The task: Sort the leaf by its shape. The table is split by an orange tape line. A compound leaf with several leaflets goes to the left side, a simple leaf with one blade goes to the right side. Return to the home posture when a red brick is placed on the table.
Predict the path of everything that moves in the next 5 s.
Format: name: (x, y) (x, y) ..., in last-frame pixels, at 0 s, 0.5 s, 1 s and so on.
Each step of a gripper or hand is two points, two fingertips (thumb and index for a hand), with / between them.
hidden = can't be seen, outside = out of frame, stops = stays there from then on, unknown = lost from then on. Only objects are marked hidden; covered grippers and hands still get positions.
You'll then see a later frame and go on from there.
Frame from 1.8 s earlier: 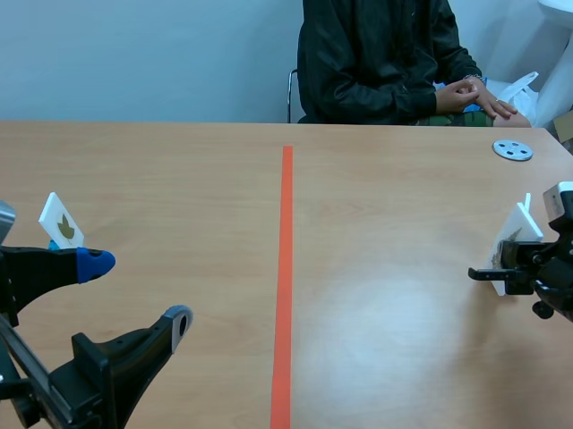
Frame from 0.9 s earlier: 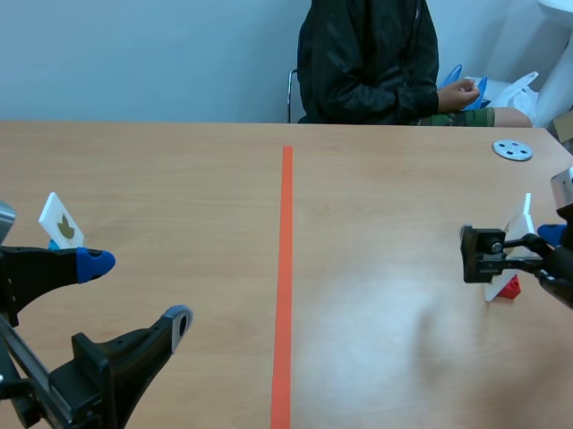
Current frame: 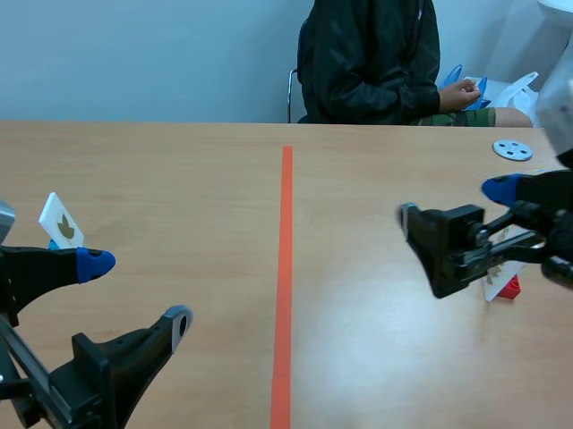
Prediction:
white card with lobed oak-like leaf: hidden hidden (465, 69) (465, 63) (450, 41) (423, 47) (343, 164) (281, 267) (281, 287) stops
hand on the left: (474, 82)/(475, 88) (466, 80)/(471, 85) (458, 78)/(466, 83) (457, 75)/(466, 80) (441, 56)/(453, 58) (414, 61)/(424, 63) (350, 165)/(333, 172) (297, 250)/(261, 269) (299, 267)/(260, 284) (402, 124)/(396, 138) (434, 88)/(435, 99)
hand on the right: outside outside (474, 50)/(471, 62) (475, 47)/(473, 59) (481, 68)/(486, 81) (488, 88)/(498, 102) (496, 106)/(506, 115) (503, 121)/(512, 125) (502, 121)/(511, 125) (495, 116)/(505, 124) (496, 109)/(508, 119)
robot's right gripper: (409, 213)/(487, 190) (335, 254)/(404, 210) (337, 273)/(406, 227) (339, 283)/(408, 236) (337, 277)/(407, 231) (335, 273)/(405, 229) (336, 274)/(406, 229) (340, 292)/(409, 245) (342, 291)/(411, 243) stops

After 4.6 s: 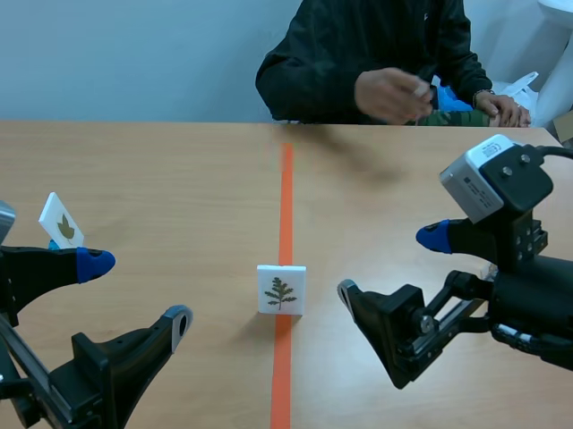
white card with lobed oak-like leaf: (281, 290) (281, 290) (281, 290) (281, 290) (281, 290) (281, 290) (281, 290) (281, 290) (280, 286) (298, 240) (385, 218)
hand on the left: (428, 88)/(430, 101) (435, 88)/(436, 99) (443, 88)/(442, 97) (449, 89)/(447, 96) stops
hand on the right: (493, 114)/(503, 123) (496, 108)/(509, 118) (499, 101)/(515, 112) (498, 98)/(515, 110) (502, 98)/(511, 103) (550, 61)/(561, 47) (493, 97)/(522, 102) (554, 39)/(565, 39) (547, 74)/(569, 83) (487, 105)/(513, 109) (482, 107)/(499, 112)
robot's left gripper: (107, 263)/(176, 306) (108, 250)/(177, 292) stops
robot's right gripper: (345, 293)/(415, 243) (345, 293)/(415, 243) (348, 297)/(419, 242) (351, 295)/(425, 246) (339, 295)/(400, 252) (293, 323)/(341, 269) (284, 294)/(315, 256) (278, 308)/(297, 282) (286, 294)/(288, 291) (292, 250)/(295, 247) (376, 224)/(380, 221)

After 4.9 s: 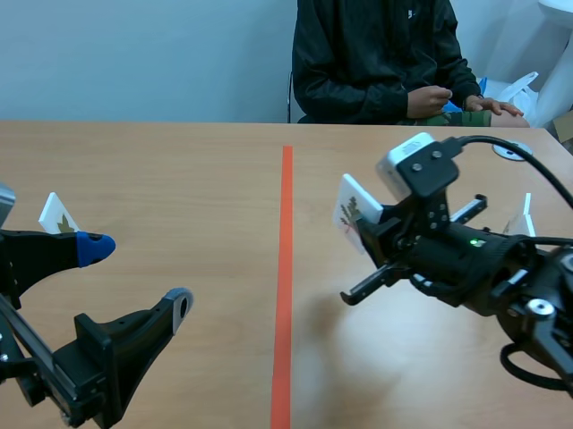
white card with lobed oak-like leaf: (358, 214) (491, 234) (545, 211) hidden hidden hidden (571, 290) (571, 304) stops
white card with star-shaped leaf: hidden hidden hidden hidden hidden hidden hidden hidden hidden (471, 94) (446, 64)
hand on the left: (450, 91)/(448, 97) (449, 89)/(449, 96) (454, 92)/(453, 97) (453, 91)/(453, 97) (453, 91)/(452, 97) (453, 91)/(452, 97) (452, 91)/(452, 97) (453, 91)/(455, 97) (454, 92)/(458, 98) (455, 93)/(460, 99) (440, 77)/(449, 79)
hand on the right: (480, 109)/(500, 114) (489, 97)/(496, 105) outside outside outside outside outside outside outside (466, 87)/(473, 86) (457, 54)/(452, 64)
robot's right gripper: (353, 224)/(356, 222) (481, 242)/(486, 241) (571, 199)/outside outside outside outside outside (568, 291)/outside (565, 260)/outside (563, 198)/outside (422, 216)/(496, 181)

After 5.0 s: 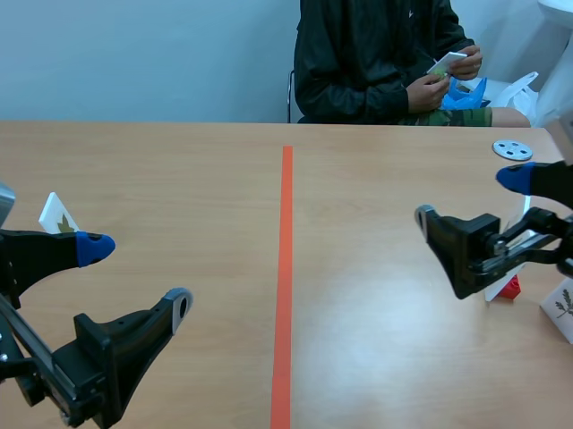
white card with star-shaped leaf: (446, 64) (448, 67) (387, 139) (325, 211) (278, 272) (285, 286) (285, 286) (285, 286) (285, 286) (285, 286) (282, 282)
hand on the left: (440, 77)/(449, 79) (431, 77)/(447, 80) (384, 141)/(379, 150) (337, 205)/(311, 221) (303, 258)/(256, 278) (340, 226)/(295, 239) (448, 74)/(448, 85) (453, 82)/(454, 92) (453, 84)/(459, 94) (454, 86)/(462, 95) (451, 85)/(456, 95)
hand on the right: (457, 54)/(452, 64) (464, 58)/(466, 67) (469, 77)/(474, 81) (473, 95)/(482, 96) (477, 110)/(489, 107) (475, 104)/(486, 103) (463, 80)/(465, 89) (455, 83)/(445, 94) (455, 87)/(444, 96) (456, 89)/(444, 98) (461, 87)/(455, 96)
robot's left gripper: (107, 247)/(176, 289) (107, 247)/(176, 289) (107, 247)/(176, 289) (107, 247)/(176, 289) (107, 247)/(176, 289) (107, 248)/(176, 295) (143, 271)/(202, 312) (209, 271)/(260, 321) (234, 259)/(282, 301) (253, 252)/(302, 291) (270, 265)/(284, 277)
robot's right gripper: (422, 216)/(496, 181) (367, 250)/(436, 209) (360, 236)/(431, 194) (360, 237)/(431, 194) (360, 237)/(431, 194) (360, 237)/(431, 194) (360, 237)/(431, 194) (362, 240)/(432, 195) stops

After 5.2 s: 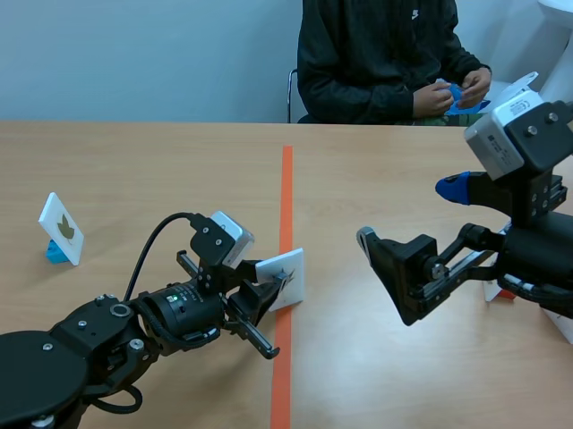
white card with star-shaped leaf: (280, 280) (197, 266) (114, 253) (31, 240) (25, 252) (19, 265) (13, 278) (13, 278) hidden hidden hidden
red and green brick stack: hidden hidden hidden (473, 79) (470, 81) (468, 83) (466, 86) (463, 88) (462, 88) (461, 86) (457, 82)
hand on the left: (449, 84)/(451, 94) (452, 84)/(456, 94) (455, 85)/(460, 93) (457, 85)/(465, 93) (459, 86)/(467, 92) (461, 87)/(469, 92) (462, 88)/(471, 91) (460, 86)/(473, 92) (456, 84)/(473, 89) (451, 80)/(471, 85) (444, 74)/(466, 80)
hand on the right: (464, 85)/(462, 94) (465, 81)/(468, 88) (466, 77)/(475, 83) (467, 72)/(481, 78) (465, 74)/(478, 80) (463, 75)/(475, 82) (460, 77)/(472, 84) (459, 78)/(476, 90) (457, 75)/(478, 91) (455, 70)/(477, 90) (457, 68)/(471, 89)
robot's left gripper: (275, 270)/(280, 274) (270, 265)/(270, 265) (128, 226)/(129, 226) (20, 237)/(21, 237) (4, 266)/(5, 266) (3, 270)/(7, 269) outside/(33, 259) outside/(72, 214) (82, 204)/(152, 238) (116, 224)/(194, 246) (116, 222)/(194, 245)

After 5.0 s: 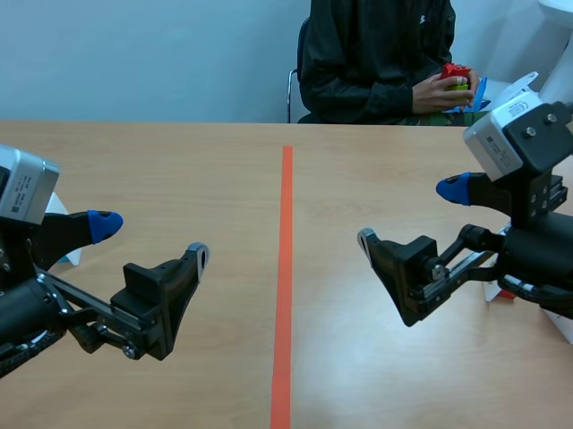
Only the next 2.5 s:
red and green brick stack: (457, 82) (438, 70) (298, 213) (290, 238) (282, 263) (278, 278)
hand on the left: (444, 74)/(466, 80) (427, 62)/(449, 73) (316, 185)/(272, 231) (360, 139)/(334, 175) (405, 94)/(396, 120) (432, 66)/(433, 87)
hand on the right: (457, 68)/(471, 89) (450, 78)/(463, 92) (452, 96)/(450, 114) stops

